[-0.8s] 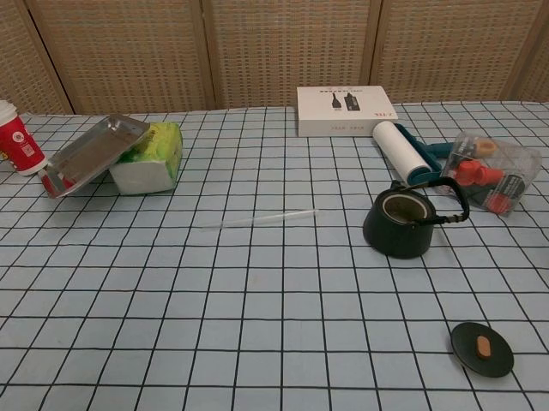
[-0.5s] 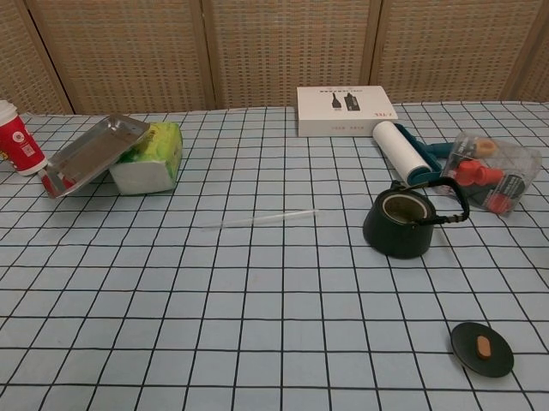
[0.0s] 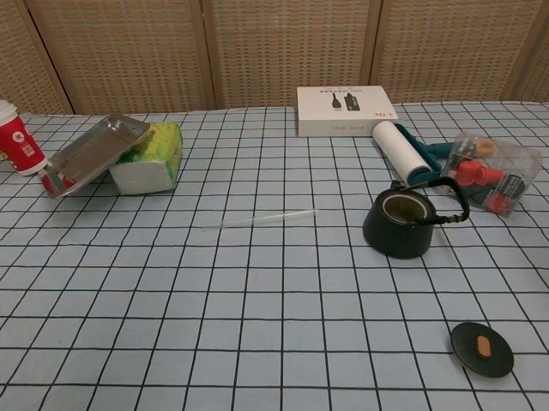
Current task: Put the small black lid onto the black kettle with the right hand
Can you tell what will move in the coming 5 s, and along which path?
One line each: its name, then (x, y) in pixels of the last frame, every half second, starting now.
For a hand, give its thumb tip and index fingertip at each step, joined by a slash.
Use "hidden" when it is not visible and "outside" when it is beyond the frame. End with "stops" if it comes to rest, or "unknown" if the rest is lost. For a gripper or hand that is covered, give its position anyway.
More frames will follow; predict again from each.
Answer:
small black lid with brown knob: (482, 349) (482, 349) (482, 349) (482, 349) (482, 349) (481, 349) (481, 347) (479, 340) (481, 306) (479, 213) (428, 168)
right robot hand: outside (547, 287)/(516, 198) (537, 328)/(474, 234) (511, 369)/(435, 281) (496, 378)/(430, 302) (494, 381)/(437, 312) (493, 381)/(446, 319) (492, 375)/(450, 318) (493, 340)/(452, 284) (487, 247)/(451, 193) (433, 194)/(407, 151)

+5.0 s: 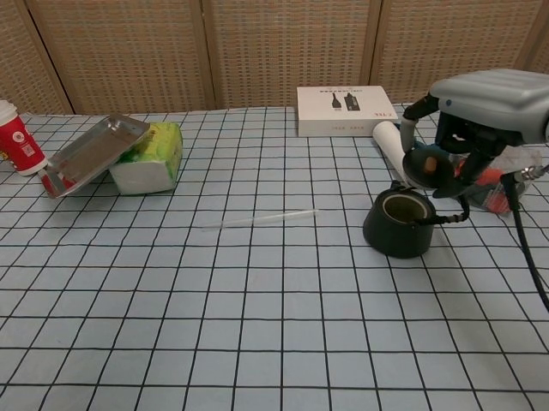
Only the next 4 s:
small black lid with brown knob: (428, 168) (408, 182) (403, 199) (401, 201) (403, 210) stops
right robot hand: (433, 194)/(407, 151) (413, 202)/(389, 166) (410, 220)/(384, 182) (407, 218)/(381, 181) (418, 219)/(390, 182) (428, 206)/(392, 164) (429, 219)/(399, 184) (429, 231)/(403, 202) (424, 237)/(396, 208)

